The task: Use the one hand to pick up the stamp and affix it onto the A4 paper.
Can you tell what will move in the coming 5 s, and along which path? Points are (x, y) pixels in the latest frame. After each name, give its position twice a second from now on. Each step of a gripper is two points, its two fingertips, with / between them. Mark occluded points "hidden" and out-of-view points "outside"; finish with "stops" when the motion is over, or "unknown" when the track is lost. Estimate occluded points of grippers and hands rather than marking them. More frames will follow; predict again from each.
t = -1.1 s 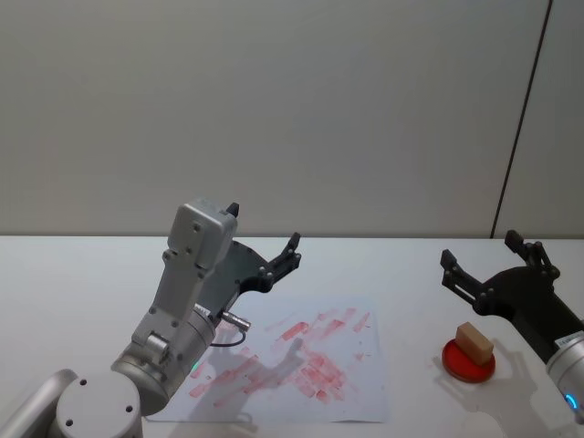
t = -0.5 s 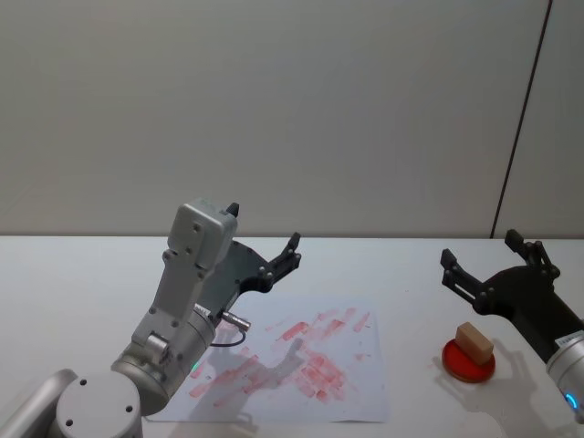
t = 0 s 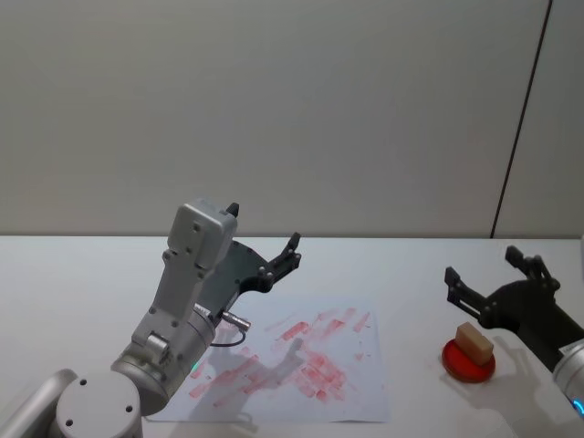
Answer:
wooden stamp: (474, 343) (474, 343) (474, 343) (474, 343) (474, 343) (475, 336) (438, 333) (400, 330) (362, 327) (358, 340) (358, 347)
robot's right gripper: (451, 273)/(508, 253) (458, 306)/(510, 284) (459, 333)/(509, 310) (458, 344)/(499, 326) (467, 342)/(486, 334) (471, 335)/(483, 330) (429, 315)/(439, 309) (378, 316)/(388, 308) (358, 328)/(368, 320) (353, 339)/(363, 332) (353, 347)/(362, 339)

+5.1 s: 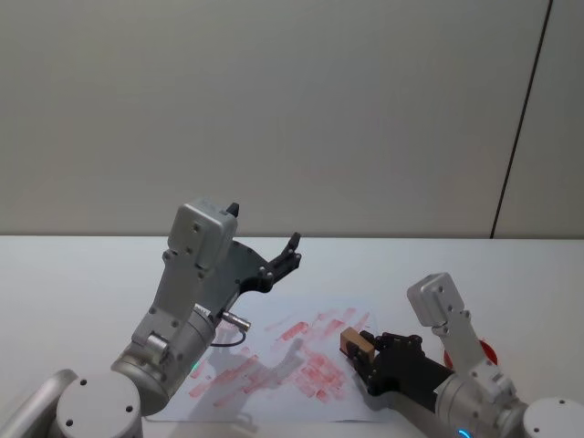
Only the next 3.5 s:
wooden stamp: (358, 348) (368, 328) (378, 308) (413, 304) (448, 307) (458, 320) (468, 334) (476, 344)
robot's right gripper: (353, 347)/(362, 340) (353, 348)/(363, 341) (369, 311)/(379, 304) (415, 292)/(426, 285) (448, 312)/(459, 305) (463, 333)/(474, 326) (467, 344)/(483, 335) (453, 341)/(491, 320)

